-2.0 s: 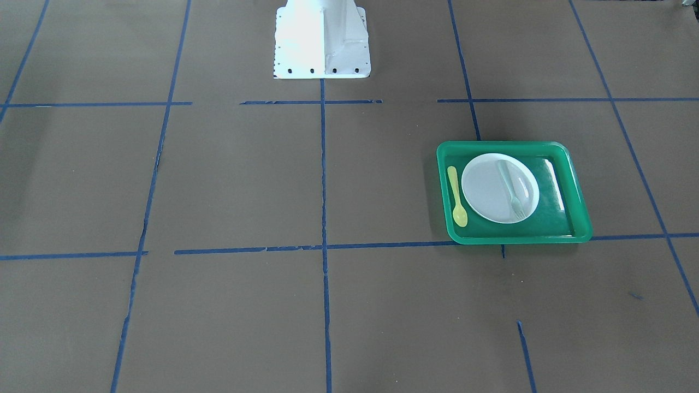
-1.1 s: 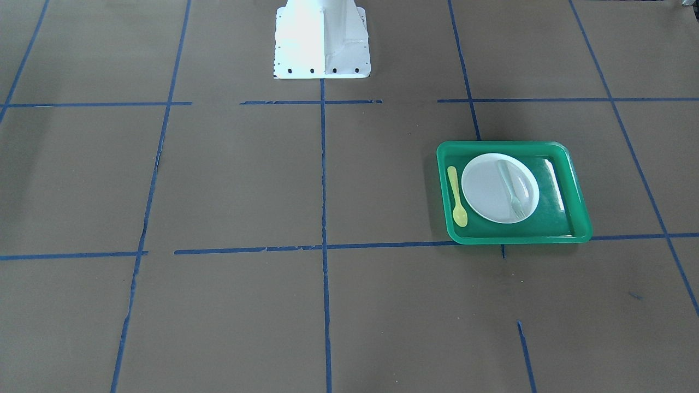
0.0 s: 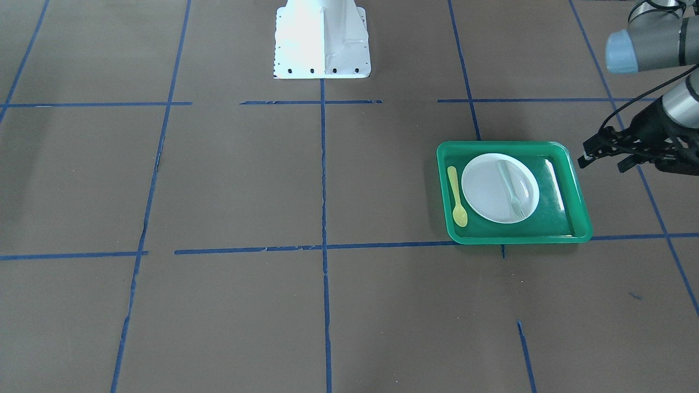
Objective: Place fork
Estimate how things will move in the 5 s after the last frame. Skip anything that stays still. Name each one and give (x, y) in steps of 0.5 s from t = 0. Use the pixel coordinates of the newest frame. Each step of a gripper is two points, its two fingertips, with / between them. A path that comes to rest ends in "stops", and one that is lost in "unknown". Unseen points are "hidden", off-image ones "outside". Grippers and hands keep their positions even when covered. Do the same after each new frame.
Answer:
pale green plastic fork: (511, 189) (511, 189) (511, 189) (511, 189) (511, 189) (511, 189) (511, 189) (517, 188) (528, 187) (540, 187) (552, 191)
robot's left gripper: (617, 169)/(580, 165) (544, 181)/(512, 180) (530, 187)/(504, 187) (525, 190)/(501, 190) (520, 192)/(500, 192) (520, 192)/(501, 192) (519, 192)/(502, 192) (517, 192)/(505, 192) (512, 190)/(507, 190) (551, 184)/(545, 184) (561, 190)/(555, 190)

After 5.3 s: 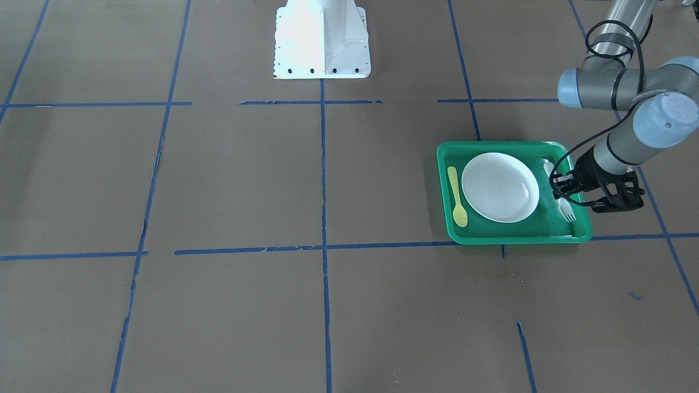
robot's left gripper: (560, 195)/(555, 196) (561, 199)/(556, 200) (569, 198)/(550, 199) (597, 194)/(572, 193) outside/(671, 173) outside outside outside outside stops

